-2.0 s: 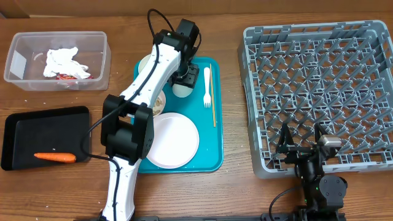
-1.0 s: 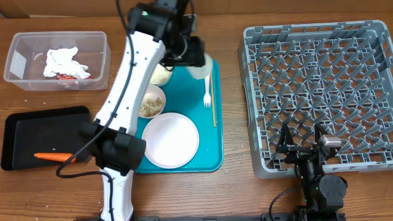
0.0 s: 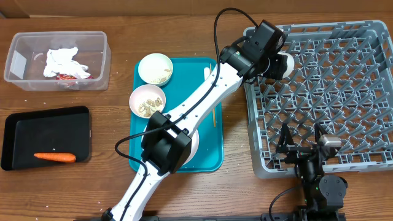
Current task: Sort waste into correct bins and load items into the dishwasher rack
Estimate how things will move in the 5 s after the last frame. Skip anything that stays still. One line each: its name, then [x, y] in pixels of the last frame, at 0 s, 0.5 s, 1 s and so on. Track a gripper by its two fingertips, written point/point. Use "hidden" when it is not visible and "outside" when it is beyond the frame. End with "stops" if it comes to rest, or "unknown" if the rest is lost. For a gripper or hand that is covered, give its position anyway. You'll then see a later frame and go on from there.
white cup: [282, 64] [282, 73] [283, 76] [283, 75] [283, 74] hidden hidden [282, 73] stops
robot's left gripper: [268, 63]/[285, 66] [263, 63]/[292, 68] [274, 65]/[275, 65] [279, 71]/[279, 71] [282, 69]/[284, 70] [288, 66]/[293, 67] [291, 70]/[295, 71] [275, 64]/[276, 64] [287, 68]/[289, 68] [289, 64]/[292, 65] [293, 59]/[296, 60]

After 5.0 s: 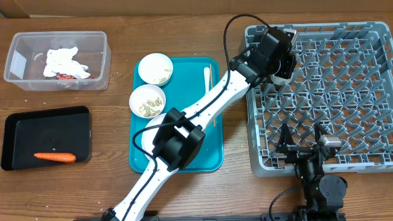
pale pink plate: [170, 141] [170, 141] [170, 141] [170, 141] [170, 141] [170, 141] [170, 141] [170, 141] [170, 141] [171, 143] [178, 143]
robot's left gripper: [292, 60]/[296, 61] [253, 41]/[275, 42] [80, 74]/[110, 50] [38, 85]/[65, 57] [35, 85]/[63, 58] stops
robot's right gripper: [285, 124]/[316, 124] [285, 124]/[316, 124] [285, 124]/[316, 124] [289, 123]/[321, 125] [270, 139]/[278, 125] [289, 113]/[313, 97] [176, 77]/[206, 67] [157, 101]/[180, 96] [154, 108]/[172, 104] [165, 102]/[168, 102] [170, 98]/[170, 98]

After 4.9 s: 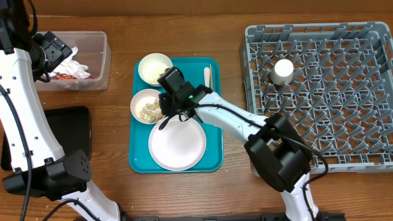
pink bowl: [149, 106] [166, 74] [152, 94] [148, 106] [147, 109] [147, 109] [147, 109] [147, 109] [147, 109] [147, 109] [142, 108]
robot's left gripper: [35, 86]/[62, 58] [35, 86]/[62, 58] [35, 86]/[62, 58] [35, 86]/[62, 58] [35, 86]/[62, 58] [35, 86]/[62, 58] [59, 80]/[84, 52] [156, 106]/[187, 101] [158, 105]/[179, 100] [159, 112]/[174, 108] [164, 112]/[164, 112]
robot's right gripper: [168, 102]/[168, 102] [188, 73]/[188, 73] [171, 92]/[171, 92] [159, 105]/[169, 103] [167, 88]/[198, 83] [240, 69]/[272, 75] [279, 62]/[310, 75] stops

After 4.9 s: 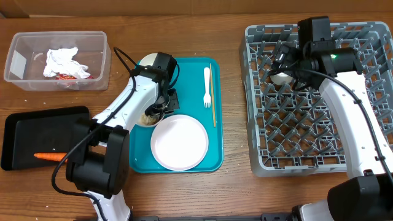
pink bowl: [147, 110] [123, 102] [95, 98] [72, 106] [58, 112] [61, 114] [65, 113] [92, 111] [146, 110] stops
robot's left gripper: [165, 112]/[167, 112] [160, 106]/[160, 106] [105, 84]/[105, 84] [76, 97]/[76, 97] [44, 109]/[44, 109] [48, 112]/[48, 112] [51, 114]/[51, 114] [95, 102]/[95, 102] [157, 105]/[158, 105] [148, 106]/[165, 103] [155, 61]/[182, 63]

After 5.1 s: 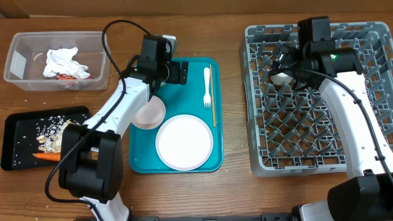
white bowl: [155, 69] [155, 69] [155, 73] [155, 74] [126, 69] [75, 101] [64, 119] [63, 116] [63, 115] [77, 105] [117, 83]
robot's left gripper: [159, 64]/[185, 68] [161, 75]/[184, 79] [166, 79]/[176, 82] [171, 81]/[172, 81] [160, 71]/[160, 71] [72, 93]/[72, 93] [59, 111]/[59, 110] [52, 109]/[52, 109] [51, 109]/[51, 109] [60, 104]/[60, 104] [134, 72]/[134, 72]

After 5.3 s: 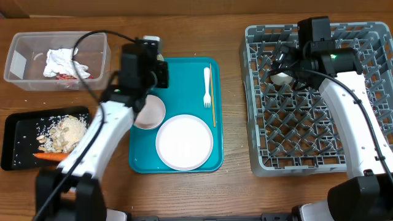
white bowl: [149, 68] [153, 77] [153, 77] hidden [153, 77] stops
robot's left gripper: [161, 63]/[161, 63] [157, 70]/[160, 70] [177, 73]/[204, 80] [176, 88]/[205, 91] [69, 77]/[97, 56] [71, 95]/[90, 71] stops
robot's right gripper: [279, 62]/[310, 75] [279, 62]/[310, 75] [279, 62]/[310, 75] [279, 62]/[310, 75] [279, 62]/[310, 75] [225, 64]/[251, 70] [183, 88]/[207, 87] [188, 90]/[210, 90] [189, 92]/[210, 92] [196, 92]/[205, 92] [199, 92]/[202, 92]

